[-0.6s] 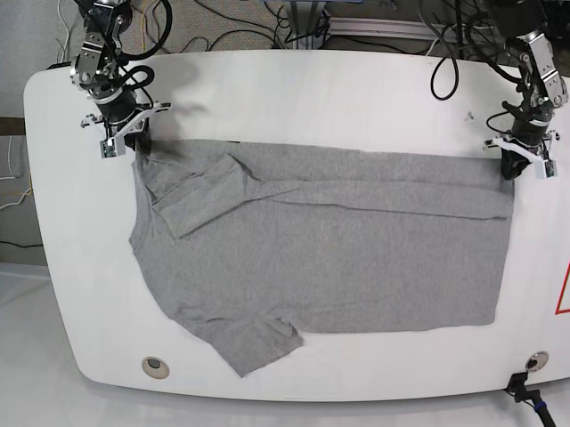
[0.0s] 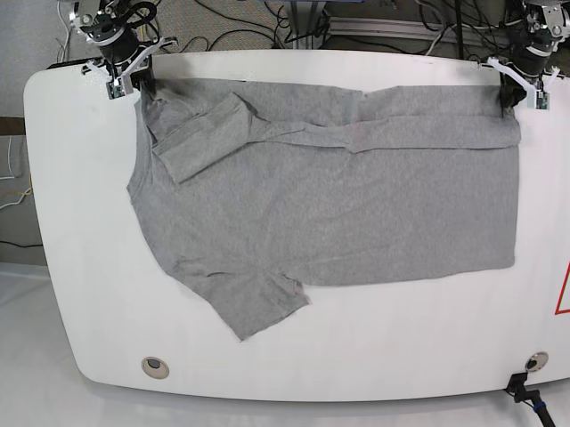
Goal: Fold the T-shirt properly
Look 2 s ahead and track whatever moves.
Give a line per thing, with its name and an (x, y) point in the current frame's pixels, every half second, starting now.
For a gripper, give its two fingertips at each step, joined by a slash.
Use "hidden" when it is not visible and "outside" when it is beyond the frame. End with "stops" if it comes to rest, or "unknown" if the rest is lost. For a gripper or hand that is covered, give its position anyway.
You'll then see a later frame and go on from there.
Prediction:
gray T-shirt: (315, 186) (316, 165) stops
robot's left gripper: (506, 105)/(504, 105) (519, 97)/(517, 97) (521, 102)/(499, 98) (557, 136)/(532, 130) (513, 184)/(486, 182)
robot's right gripper: (144, 92)/(141, 93) (131, 86)/(129, 86) (142, 87)/(123, 90) (144, 110)/(122, 116) (188, 168)/(165, 177)

